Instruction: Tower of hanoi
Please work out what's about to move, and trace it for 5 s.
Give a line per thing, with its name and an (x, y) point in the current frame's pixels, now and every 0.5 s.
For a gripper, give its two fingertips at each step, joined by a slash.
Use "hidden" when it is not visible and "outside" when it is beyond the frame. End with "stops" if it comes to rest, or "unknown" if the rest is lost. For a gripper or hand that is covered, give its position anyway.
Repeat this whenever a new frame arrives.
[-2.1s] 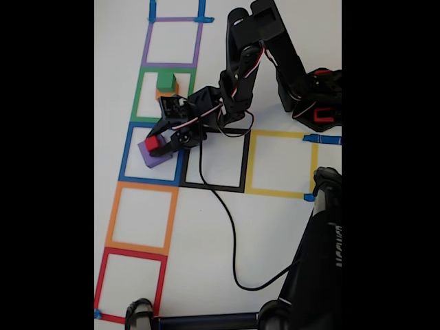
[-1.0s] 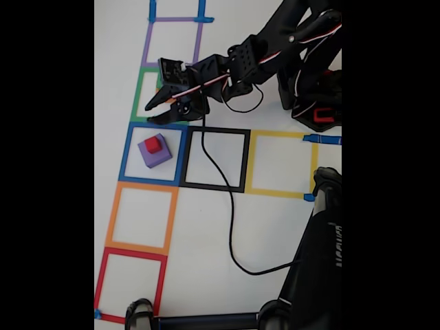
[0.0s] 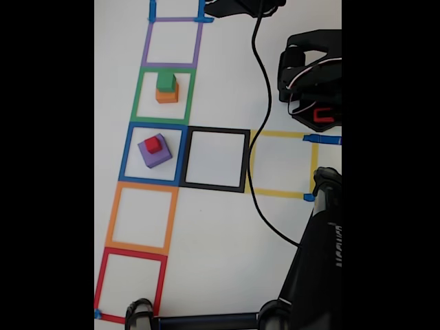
green cube: (166, 82) (166, 82) (166, 82) (166, 82) (166, 82) (166, 82) (166, 82) (166, 82) (166, 83) (160, 76) (166, 32)
black robot gripper: (207, 0)/(205, 10) (191, 23)/(187, 43) (173, 47)/(166, 85) (166, 51)/(159, 89) (166, 59)/(160, 96) (166, 66)/(161, 99) (165, 68)/(160, 96) (164, 70)/(160, 94) (163, 73)/(159, 93) (157, 65)/(153, 85) (168, 20)/(161, 42)

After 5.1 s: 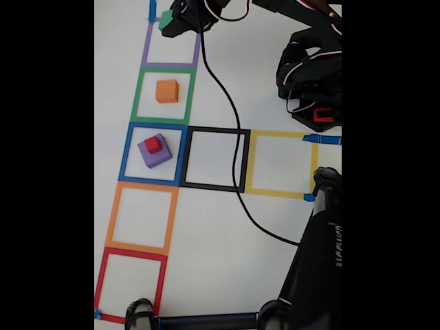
green cube: (168, 21) (179, 0) (177, 15) (174, 30) (173, 39) (177, 40) stops
black robot gripper: (170, 9)/(163, 32) (181, 0)/(174, 6) (178, 11)/(170, 22) (175, 22)/(167, 37) (175, 29)/(166, 46) (178, 30)/(169, 47) (176, 25)/(165, 44) (174, 18)/(162, 38) (174, 10)/(169, 27) (174, 27)/(171, 43) (171, 63)/(173, 75)

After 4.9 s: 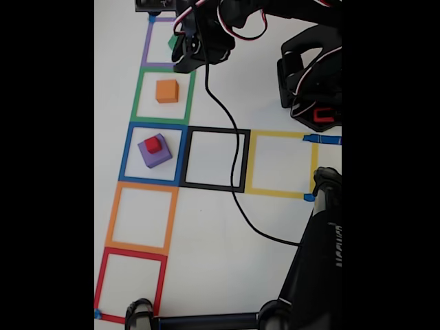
red cube: (153, 144) (153, 144) (153, 144) (153, 144) (153, 144) (153, 144) (152, 144) (151, 143) (148, 129) (155, 78) (179, 24)
black robot gripper: (173, 58)/(174, 69) (165, 80)/(169, 101) (157, 102)/(163, 133) (154, 115)/(161, 146) (145, 125)/(152, 157) (147, 132)/(155, 162) (147, 134)/(152, 156) (146, 135)/(149, 151) (143, 121)/(145, 137) (152, 69)/(152, 88) (178, 13)/(174, 34)

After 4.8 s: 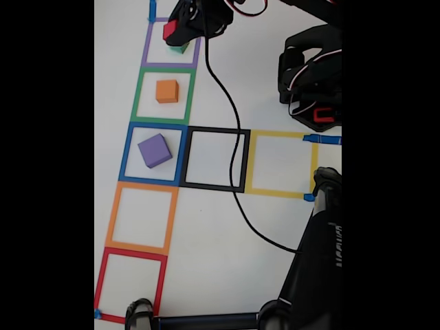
red cube: (172, 31) (190, 13) (182, 24) (177, 30) (176, 31) (175, 32) stops
black robot gripper: (169, 20)/(167, 42) (191, 3)/(185, 22) (185, 15)/(176, 31) (179, 20)/(170, 35) (178, 22)/(169, 37) (177, 23)/(168, 38) (177, 25)/(167, 42) (175, 22)/(166, 38) (174, 12)/(167, 24) (183, 9)/(179, 20) (201, 6)/(196, 16)

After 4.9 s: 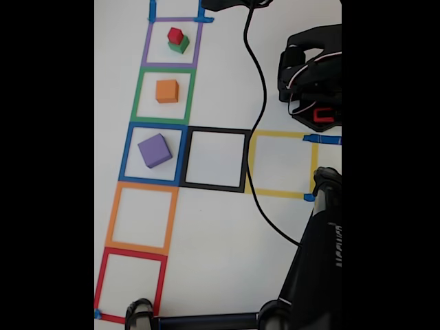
orange cube: (167, 91) (167, 91) (167, 91) (167, 91) (167, 91) (167, 91) (167, 91) (167, 90) (162, 85) (155, 78) (164, 67)
black robot gripper: (206, 0)/(201, 4) (185, 29)/(177, 61) (176, 59)/(170, 93) (171, 65)/(166, 101) (167, 70)/(163, 108) (168, 71)/(164, 109) (170, 74)/(165, 108) (170, 76)/(166, 104) (166, 71)/(161, 98) (160, 63)/(154, 91) (168, 48)/(167, 84)

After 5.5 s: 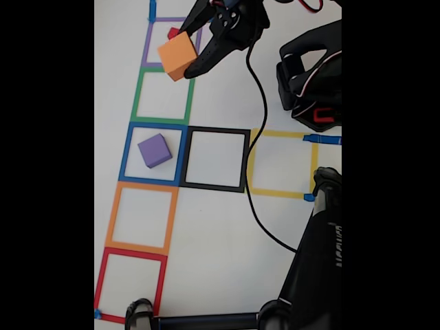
orange cube: (178, 56) (160, 91) (142, 125) (141, 141) (145, 148) (148, 147) (149, 146) stops
black robot gripper: (180, 32)/(186, 76) (162, 70)/(166, 108) (143, 108)/(147, 140) (142, 126)/(146, 155) (146, 132)/(150, 160) (148, 131)/(153, 160) (149, 129)/(155, 158) (150, 127)/(157, 157) (153, 99)/(158, 125) (156, 63)/(158, 82) (160, 27)/(159, 39)

